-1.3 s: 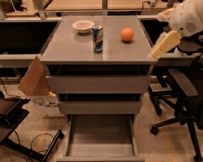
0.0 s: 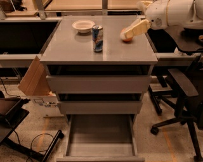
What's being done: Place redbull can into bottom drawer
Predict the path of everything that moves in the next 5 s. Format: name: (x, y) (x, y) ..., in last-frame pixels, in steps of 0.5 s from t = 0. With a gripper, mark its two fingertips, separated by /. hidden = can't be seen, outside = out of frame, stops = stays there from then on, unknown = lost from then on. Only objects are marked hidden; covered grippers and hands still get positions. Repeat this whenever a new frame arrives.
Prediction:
blue and silver Red Bull can: (98, 39) (98, 39) (98, 39) (98, 39) (96, 39) (94, 40) (91, 41) (85, 44) (91, 58) (95, 74) (92, 86)
robot gripper with cream fingers: (122, 37)/(138, 4) (105, 35)/(122, 10) (94, 35)/(111, 15) (89, 38)/(104, 21) (87, 39)/(98, 28) (86, 40)/(92, 33) (84, 40)/(89, 33) (77, 45)/(81, 36) (83, 60)/(87, 51) (87, 76)/(91, 67) (85, 88)/(89, 78)

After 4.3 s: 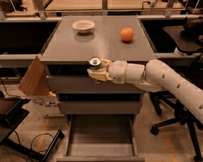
blue and silver Red Bull can: (96, 71) (93, 82) (91, 93) (88, 116) (88, 126) (87, 129) (83, 128) stops
robot gripper with cream fingers: (88, 72)/(92, 63) (86, 84)/(90, 75) (84, 95)/(88, 86) (81, 118)/(86, 108) (82, 128)/(86, 119) (81, 131)/(85, 123) (78, 131)/(81, 123) (78, 132)/(81, 124) stops

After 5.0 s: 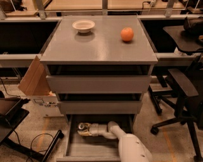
blue and silver Red Bull can: (83, 130) (82, 132) (81, 135) stops
robot gripper with cream fingers: (78, 132)/(80, 125) (77, 136)/(80, 123) (78, 142)/(83, 119) (80, 143)/(85, 118) (91, 138)/(97, 116) (101, 133)/(108, 114) (100, 131)/(108, 114) (101, 127)/(104, 120) (104, 130)/(105, 126) (108, 136)/(109, 133) (110, 138)/(111, 135)

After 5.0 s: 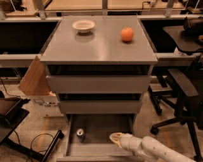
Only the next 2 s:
robot gripper with cream fingers: (110, 138)/(111, 135) (113, 139)/(114, 136) (121, 142)/(122, 140) outside outside

